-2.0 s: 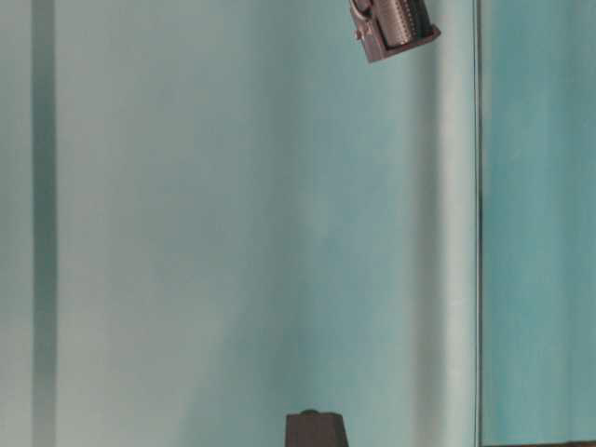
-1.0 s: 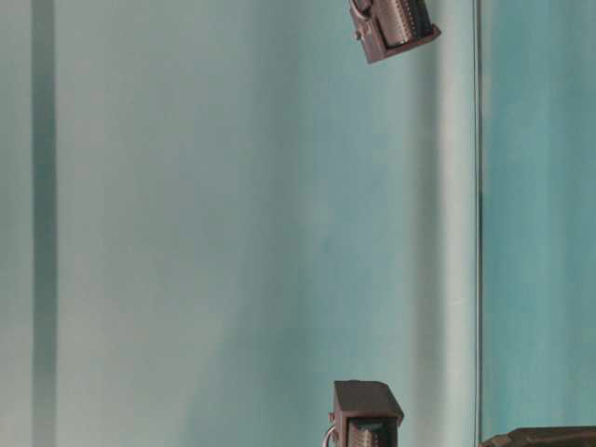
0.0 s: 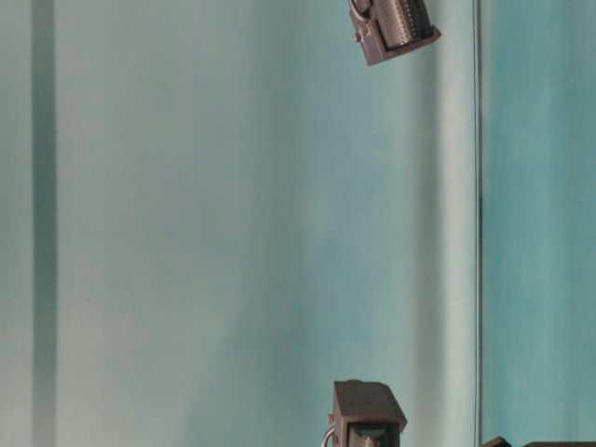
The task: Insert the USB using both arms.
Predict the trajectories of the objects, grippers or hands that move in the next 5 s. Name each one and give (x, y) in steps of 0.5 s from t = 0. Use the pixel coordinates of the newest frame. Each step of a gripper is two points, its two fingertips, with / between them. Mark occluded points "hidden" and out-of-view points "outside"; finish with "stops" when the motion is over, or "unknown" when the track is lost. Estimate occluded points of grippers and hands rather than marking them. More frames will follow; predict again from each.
black USB male plug: hidden hidden hidden (412, 12) (352, 22) (320, 46) (340, 75) (357, 110) (369, 151) (365, 167) (366, 178)
black USB female socket cable: hidden hidden (583, 442) hidden (359, 400) (363, 375) (370, 330) (381, 298) (397, 289) (396, 286) (393, 284)
left gripper: outside outside outside outside (341, 399)/(382, 395) (341, 363)/(382, 359) (342, 303)/(382, 298) (350, 258)/(389, 255) (367, 243)/(407, 244) (365, 239)/(406, 241) (361, 235)/(402, 237)
right gripper: outside outside outside (401, 2)/(423, 0) (343, 13)/(366, 9) (310, 40)/(335, 33) (328, 73)/(355, 64) (345, 109)/(372, 99) (356, 150)/(386, 140) (352, 168)/(381, 159) (353, 180)/(383, 173)

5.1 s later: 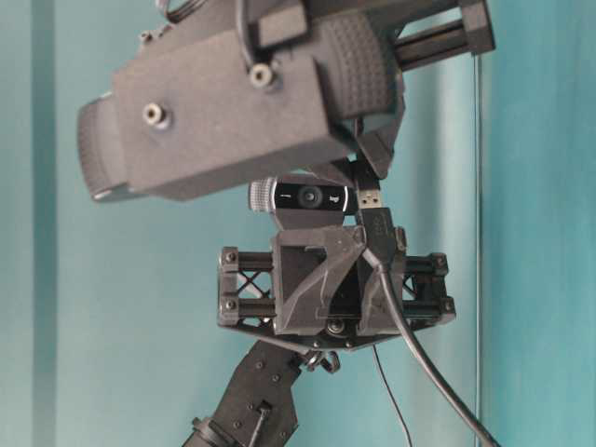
black USB male plug: (367, 181) (367, 181) (367, 181) (368, 182) (368, 186) (368, 192) (371, 195) (372, 190) (393, 193) hidden hidden
black USB female socket cable: (392, 283) (391, 283) (389, 283) (392, 279) (387, 279) (387, 282) (390, 285) (392, 280) (415, 286) hidden hidden
left gripper: (359, 235)/(400, 237) (359, 234)/(400, 236) (357, 234)/(398, 236) (358, 226)/(399, 228) (354, 224)/(396, 226) (354, 229)/(396, 231) (358, 229)/(400, 230) (360, 223)/(401, 224) (382, 231)/(421, 226) outside outside
right gripper: (354, 183)/(384, 176) (354, 183)/(384, 176) (354, 183)/(385, 176) (356, 184)/(386, 178) (356, 195)/(386, 188) (356, 202)/(388, 194) (359, 207)/(392, 199) (357, 206)/(402, 199) (347, 192)/(421, 182) (315, 159)/(388, 147) (270, 120)/(313, 110)

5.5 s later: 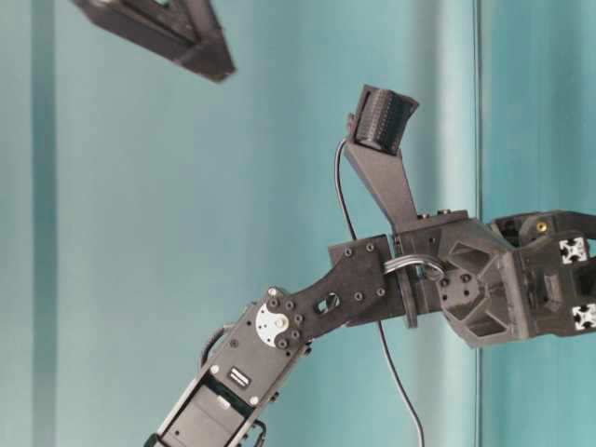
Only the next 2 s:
left gripper: outside outside (463, 318)/(456, 308) (354, 367)/(345, 357) outside
right gripper: (222, 79)/(234, 71) (224, 57)/(237, 49) (268, 27)/(280, 18) (282, 8)/(293, 2) outside

